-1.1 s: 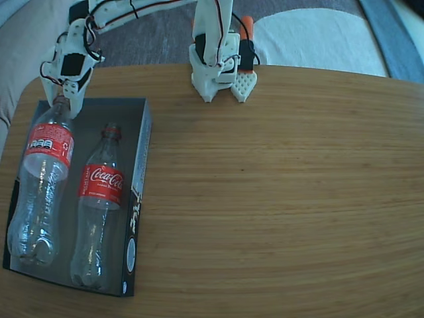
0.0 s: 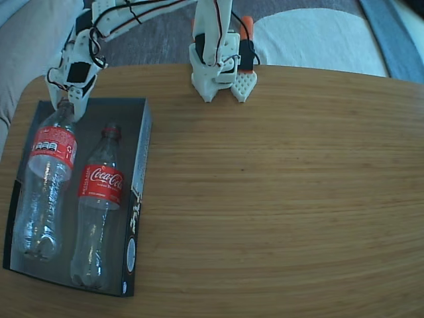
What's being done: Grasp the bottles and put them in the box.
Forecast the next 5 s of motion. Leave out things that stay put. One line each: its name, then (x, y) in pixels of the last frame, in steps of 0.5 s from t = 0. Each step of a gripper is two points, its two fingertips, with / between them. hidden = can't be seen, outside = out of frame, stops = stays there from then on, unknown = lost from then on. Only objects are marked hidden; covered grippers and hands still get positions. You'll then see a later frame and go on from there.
clear plastic bottle with red label: (47, 185) (58, 185) (52, 181) (55, 190) (54, 197) (55, 201) stops
gripper: (55, 113)/(67, 120) (58, 114)/(71, 121) (55, 109)/(68, 116) (53, 108)/(65, 115) (53, 109)/(81, 129) (34, 108)/(59, 132) (25, 118)/(44, 151) (43, 129)/(63, 165) (93, 147)/(113, 187) (140, 145)/(158, 185) (171, 147)/(172, 188)

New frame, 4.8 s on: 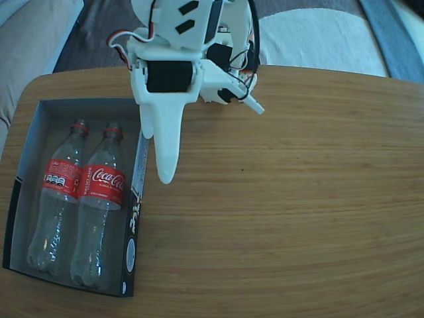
gripper: (153, 143)/(165, 183) (189, 151)/(182, 193) (210, 145)/(208, 183) (213, 135)/(211, 166) (214, 138)/(213, 166) (214, 146)/(213, 174) (213, 153)/(211, 181) (213, 155)/(211, 174) (220, 154)/(220, 155) stops

